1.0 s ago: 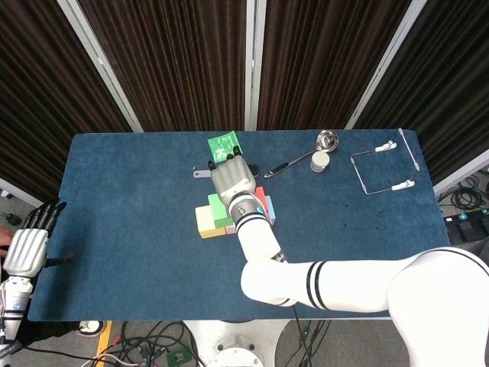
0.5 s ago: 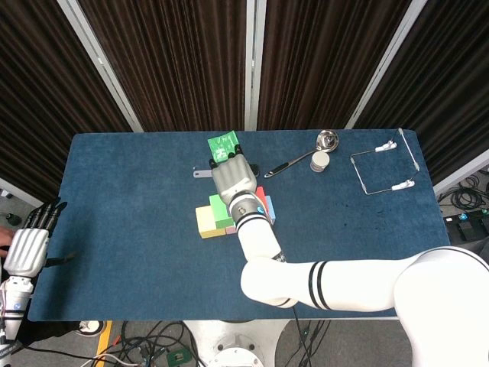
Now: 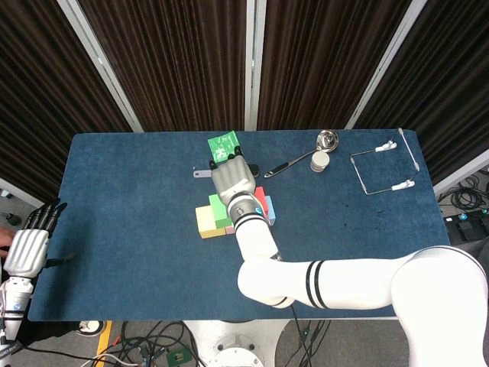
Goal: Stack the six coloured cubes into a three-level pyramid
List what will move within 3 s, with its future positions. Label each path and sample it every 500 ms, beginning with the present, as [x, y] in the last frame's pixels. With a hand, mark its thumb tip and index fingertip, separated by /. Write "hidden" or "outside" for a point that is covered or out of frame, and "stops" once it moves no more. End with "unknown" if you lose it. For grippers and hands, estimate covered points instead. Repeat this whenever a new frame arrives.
left robot hand: [74, 256]/[66, 204] [76, 255]/[66, 203] [76, 255]/[66, 204] [75, 255]/[67, 203] [75, 250]/[65, 198] [66, 255]/[48, 206] [67, 274]/[57, 222]
right robot hand: [212, 162]/[231, 155] [212, 162]/[231, 155] [212, 162]/[230, 154] [211, 161]/[229, 152] [241, 182]/[238, 154] [351, 218]/[344, 158] [396, 281]/[407, 228]

